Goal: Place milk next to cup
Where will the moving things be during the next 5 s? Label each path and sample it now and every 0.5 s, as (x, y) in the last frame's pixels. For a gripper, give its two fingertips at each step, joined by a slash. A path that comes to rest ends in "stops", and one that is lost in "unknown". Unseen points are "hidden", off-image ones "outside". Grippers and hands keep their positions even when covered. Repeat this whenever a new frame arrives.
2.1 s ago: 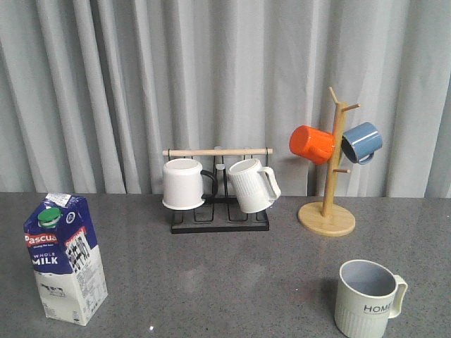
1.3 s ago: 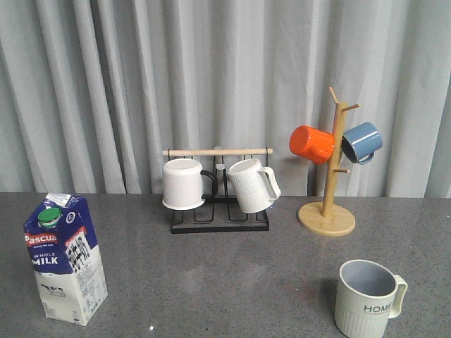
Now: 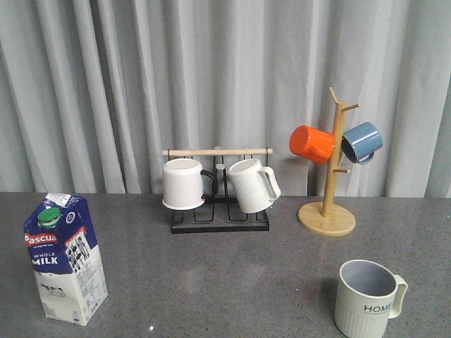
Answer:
white HOME mug: (369, 299) (369, 299) (369, 299) (369, 299) (369, 299) (369, 299) (369, 299) (369, 299) (369, 299) (357, 275) (337, 268)
robot's right gripper: outside outside (440, 329)/outside (413, 312)/(445, 307) (439, 315)/outside (419, 316)/outside (418, 307)/(448, 306) (410, 307)/(438, 305) (404, 313)/(432, 310) (376, 286)/(393, 284) (356, 265)/(357, 265)

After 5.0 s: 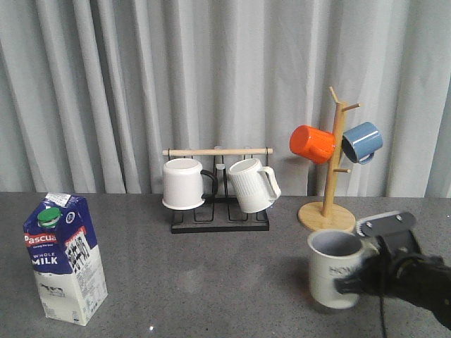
white HOME mug: (338, 268) (302, 283) (267, 297) (254, 303) stops
robot's left gripper: outside outside outside outside outside outside outside outside outside/(38, 197) (25, 216)/(62, 215) (37, 228)/(71, 228)
robot's right gripper: (356, 266)/(357, 265) (281, 280)/(282, 280) (278, 295)/(287, 291) (279, 302)/(300, 293) (311, 302)/(334, 292) outside outside stops

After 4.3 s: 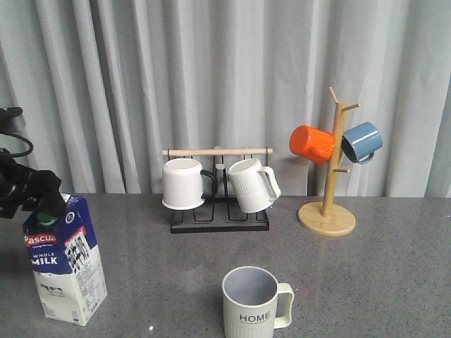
blue and white milk carton: (66, 259) (70, 258) (74, 256) (77, 255) (133, 220) (172, 223) (180, 268) (180, 268) (185, 270) stops
robot's left gripper: (19, 214)/(57, 213) (32, 226)/(67, 226) (42, 238)/(74, 237) (63, 236)/(83, 233) (135, 181)/(151, 177) (152, 202)/(171, 204) (174, 247)/(191, 250) (173, 246)/(192, 249) (165, 229)/(194, 232) (143, 180)/(171, 184) (88, 149)/(88, 149)

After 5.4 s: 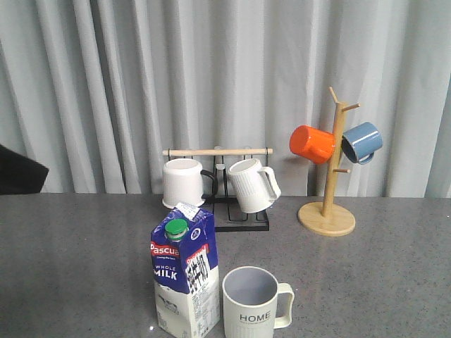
robot's left gripper: (35, 180)/(35, 180) (19, 189)/(19, 189) (23, 268)/(23, 268) outside outside outside stops

